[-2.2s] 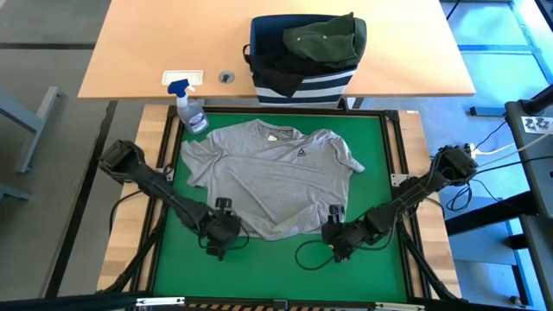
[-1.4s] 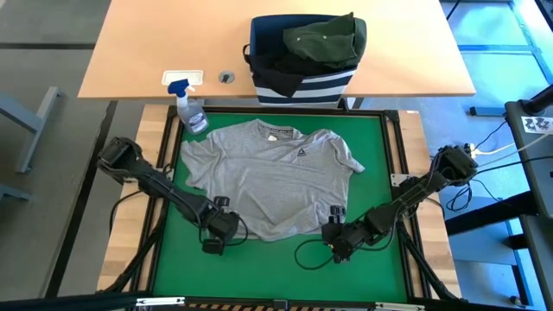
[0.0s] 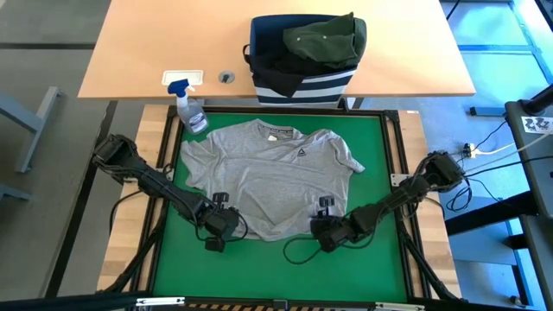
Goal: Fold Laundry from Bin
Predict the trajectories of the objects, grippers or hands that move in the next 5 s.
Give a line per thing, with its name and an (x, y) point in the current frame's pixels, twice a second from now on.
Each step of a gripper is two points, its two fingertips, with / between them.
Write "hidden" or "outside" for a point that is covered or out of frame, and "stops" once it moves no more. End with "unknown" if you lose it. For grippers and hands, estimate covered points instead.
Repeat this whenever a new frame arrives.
gray t-shirt: (273, 179) (273, 179) (273, 179) (273, 179) (273, 179) (273, 179) (273, 178) (273, 174) (273, 170) (274, 185) (275, 206)
robot's left gripper: (230, 223)/(230, 225) (230, 223)/(230, 225) (231, 220)/(231, 224) (230, 221)/(229, 228) (230, 223)/(230, 224) (229, 221)/(229, 221) (225, 191)/(225, 191) (221, 148)/(221, 148) (224, 158)/(224, 158) (209, 238)/(209, 238) (199, 277)/(198, 278)
robot's right gripper: (313, 223)/(312, 218) (312, 216)/(312, 216) (310, 208)/(310, 208) (310, 208)/(310, 208) (310, 208)/(310, 208) (311, 209)/(311, 209) (323, 196)/(323, 196) (325, 160)/(325, 160) (320, 171)/(320, 171) (335, 266)/(335, 266) (332, 295)/(332, 292)

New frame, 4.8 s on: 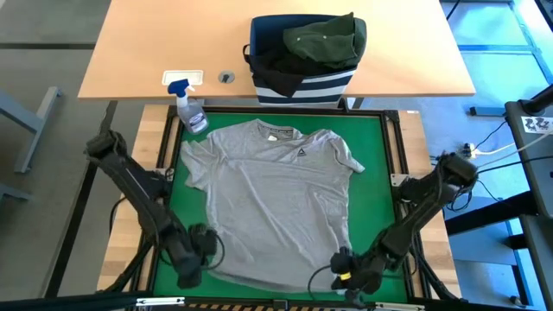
gray t-shirt: (275, 202) (274, 207) (274, 208) (275, 209) (274, 210) (272, 213) (268, 216) (268, 216) (270, 213) (277, 205) (281, 201)
robot's left gripper: (207, 267)/(207, 267) (191, 281)/(190, 287) (228, 234)/(229, 239) (199, 253)/(200, 258) (227, 253)/(228, 257) (195, 276)/(196, 280) (217, 229)/(218, 233) (225, 175)/(227, 179) (224, 161)/(226, 164) (229, 160)/(231, 162) (238, 146)/(241, 150)
robot's right gripper: (332, 289)/(332, 289) (342, 301)/(342, 291) (324, 265)/(326, 253) (331, 269)/(331, 257) (329, 265)/(330, 253) (332, 265)/(333, 253) (328, 234)/(330, 222) (317, 178)/(323, 170) (327, 164)/(334, 157) (338, 150)/(344, 143) (330, 141)/(337, 135)

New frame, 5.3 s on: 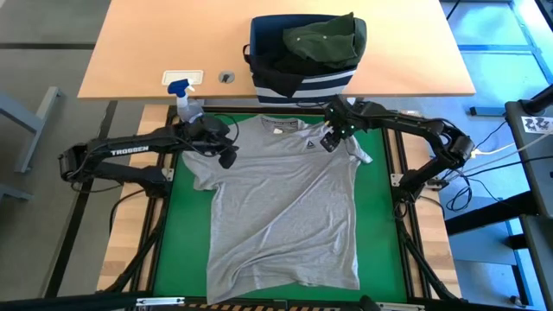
robot's left gripper: (235, 142)/(239, 148) (234, 141)/(239, 147) (234, 140)/(238, 146) (239, 142)/(244, 147) (248, 139)/(253, 144) (249, 134)/(253, 141) (248, 132)/(252, 139) (248, 126)/(253, 133) stops
robot's right gripper: (328, 140)/(335, 134) (326, 140)/(333, 134) (334, 146)/(345, 137) (336, 146)/(345, 138) (348, 147)/(356, 141) (352, 151)/(360, 146) (355, 141)/(355, 140) (341, 136)/(341, 136) (320, 138)/(326, 133) (341, 135)/(351, 129) (335, 144)/(340, 141)

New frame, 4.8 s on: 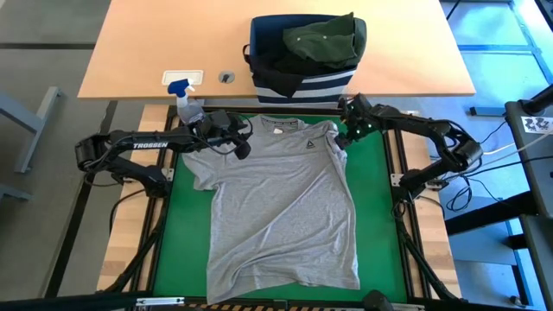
robot's right gripper: (337, 144)/(344, 140) (341, 143)/(341, 143) (319, 138)/(319, 137) (307, 148)/(310, 146) (332, 128)/(339, 122) (334, 138)/(341, 132) (319, 126)/(324, 123) (315, 135)/(319, 131) (311, 152)/(319, 146) (306, 146)/(307, 145) (294, 147)/(296, 145)

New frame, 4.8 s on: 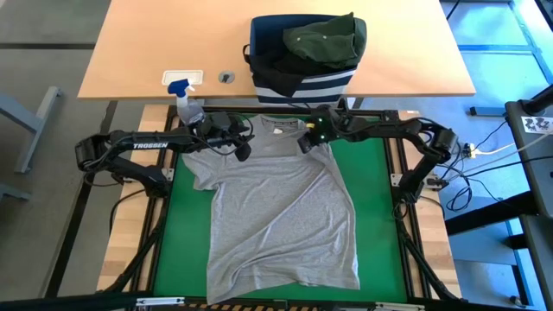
robot's left gripper: (251, 129)/(255, 136) (258, 135)/(262, 142) (294, 140)/(298, 147) (297, 145)/(301, 150) (297, 140)/(297, 140) (293, 133)/(294, 133) (296, 139)/(297, 139) (296, 138)/(296, 138) stops
robot's right gripper: (299, 141)/(300, 141) (299, 144)/(303, 140) (316, 141)/(321, 133) (319, 146)/(323, 137) (319, 144)/(324, 136) (322, 136)/(330, 129) (320, 138)/(327, 133) (314, 124)/(321, 118) (315, 122)/(322, 116) (312, 124)/(319, 118) (308, 119)/(316, 114)

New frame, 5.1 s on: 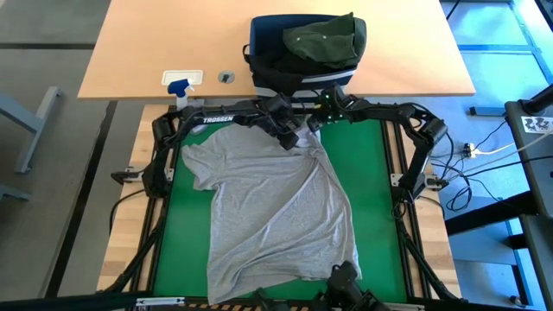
robot's left gripper: (289, 135)/(289, 135) (273, 133)/(274, 133) (280, 137)/(282, 141) (255, 151)/(257, 157) (243, 167)/(245, 173) (257, 154)/(259, 160) (255, 193)/(255, 201) (242, 231)/(243, 239) (239, 234)/(240, 242) (233, 228)/(234, 236) (243, 251)/(244, 259)
robot's right gripper: (309, 120)/(317, 116) (313, 137)/(319, 131) (320, 153)/(324, 145) (319, 165)/(324, 157) (346, 173)/(350, 164) (333, 172)/(338, 164) (334, 219)/(335, 208) (349, 270)/(346, 256) (346, 289)/(342, 275) (361, 298)/(355, 285) (357, 291)/(352, 277)

